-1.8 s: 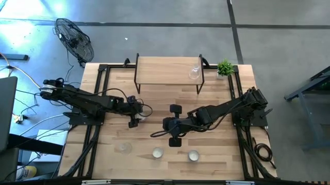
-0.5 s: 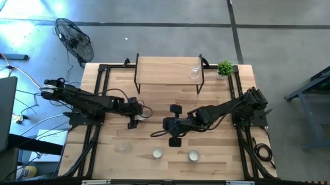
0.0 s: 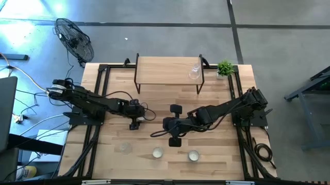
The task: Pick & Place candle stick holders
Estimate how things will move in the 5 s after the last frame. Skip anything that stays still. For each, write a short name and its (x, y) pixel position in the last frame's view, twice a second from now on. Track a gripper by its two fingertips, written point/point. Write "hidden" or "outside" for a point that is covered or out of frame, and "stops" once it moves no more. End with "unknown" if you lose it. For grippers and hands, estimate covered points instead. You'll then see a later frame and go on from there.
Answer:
small metal cup with white candle: (141, 116) (141, 116) (141, 116) (141, 116) (141, 116) (141, 116) (141, 116) (140, 115) hidden hidden (144, 54)
robot's left gripper: (141, 111)/(141, 122) (142, 111)/(141, 122) (142, 111)/(141, 122) (144, 111)/(144, 122) (144, 111)/(144, 122) (144, 112)/(144, 123) (144, 113)/(144, 122) (143, 112)/(143, 121) (144, 102)/(146, 111) (149, 86)/(151, 97) (144, 56)/(150, 65)
robot's right gripper: (164, 126)/(164, 126) (164, 126)/(164, 126) (164, 126)/(164, 126) (164, 126)/(164, 126) (164, 126)/(164, 126) (164, 126)/(164, 126) (164, 126)/(164, 126) (163, 127)/(163, 127) (164, 132)/(164, 132) (169, 134)/(169, 134) (170, 135)/(170, 135)

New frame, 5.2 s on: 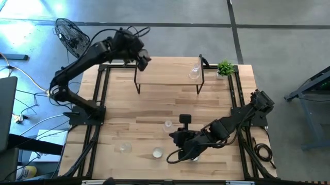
small metal cup with white candle: (144, 54) hidden hidden (145, 64) stops
robot's left gripper: (145, 51)/(151, 59) (149, 56)/(155, 62) (145, 59)/(151, 65) (144, 61)/(150, 67) (143, 61)/(150, 69) (145, 54)/(152, 62) (148, 59)/(151, 66) (139, 95)/(135, 105) (128, 109)/(130, 123) (117, 118)/(120, 131) (119, 133)/(116, 147)
robot's right gripper: (170, 135)/(170, 135) (170, 132)/(170, 132) (170, 132)/(170, 132) (171, 132)/(171, 132) (171, 132)/(171, 132) (171, 132)/(171, 132) (172, 131)/(172, 131) (172, 132)/(172, 132) (174, 132)/(174, 132) (172, 131)/(172, 131) (167, 127)/(167, 127)

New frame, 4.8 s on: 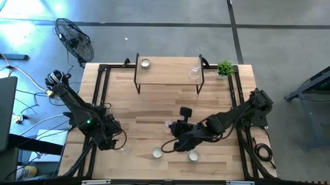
robot's left gripper: (118, 127)/(119, 140) (121, 135)/(117, 149) (123, 139)/(120, 153) (124, 139)/(120, 153) (125, 139)/(122, 153) (126, 139)/(123, 153) (126, 139)/(123, 153) (126, 140)/(123, 154) (127, 140)/(124, 154) (127, 141)/(124, 155) (126, 143)/(125, 152)

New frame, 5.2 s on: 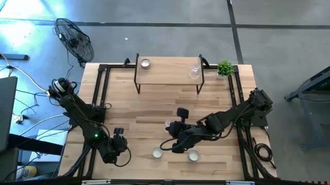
clear glass candlestick holder: (125, 148) (125, 148) (125, 148) (125, 148) (125, 140) (135, 131) (140, 130) (143, 132) (143, 132) (146, 134) (147, 135)
robot's left gripper: (126, 145)/(125, 151) (126, 145)/(124, 150) (126, 144)/(125, 150) (126, 144)/(125, 150) (129, 136)/(128, 142) (137, 129)/(136, 135) (146, 129)/(144, 135) (147, 130)/(144, 136) (146, 130)/(144, 136) (150, 131)/(148, 137) (152, 132)/(149, 138)
robot's right gripper: (166, 129)/(166, 129) (166, 130)/(166, 129) (164, 132)/(166, 123) (163, 132)/(165, 120) (162, 136)/(164, 124) (159, 137)/(160, 125) (158, 137)/(159, 124) (158, 135)/(159, 123) (158, 140)/(159, 123) (154, 143)/(153, 126) (149, 141)/(149, 125)

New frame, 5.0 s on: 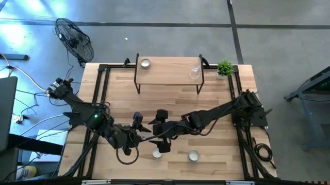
clear glass candlestick holder: (147, 135) (147, 135) (147, 135) (153, 128) (160, 112) (168, 88) (171, 69) (170, 63) (170, 67) (170, 70) (170, 73)
robot's left gripper: (152, 132)/(149, 138) (151, 132)/(149, 138) (152, 131)/(149, 139) (153, 120)/(151, 134) (152, 119)/(150, 133) (150, 123)/(147, 138) (148, 123)/(146, 139) stops
robot's right gripper: (149, 141)/(149, 125) (149, 139)/(149, 128) (150, 139)/(150, 128) (154, 134)/(154, 124) (161, 120)/(164, 109) (165, 92)/(171, 84) (171, 68)/(179, 63) (164, 69)/(172, 64) (165, 72)/(172, 67) (164, 75)/(171, 71) (164, 76)/(171, 71)

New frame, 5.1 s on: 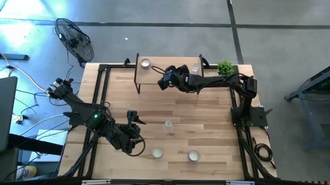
robot's left gripper: (146, 124)/(144, 139) (146, 124)/(144, 139) (146, 124)/(144, 140) (146, 126)/(143, 142) (147, 126)/(146, 141) (149, 122)/(149, 138) (159, 121)/(160, 137) (169, 127)/(168, 143) stops
robot's right gripper: (164, 76)/(172, 71) (165, 75)/(173, 69) (166, 70)/(175, 64) (178, 91)/(183, 81) (195, 133)/(197, 121) (200, 155)/(199, 144) (203, 153)/(202, 142) (202, 157)/(200, 147) (202, 160)/(200, 150) stops

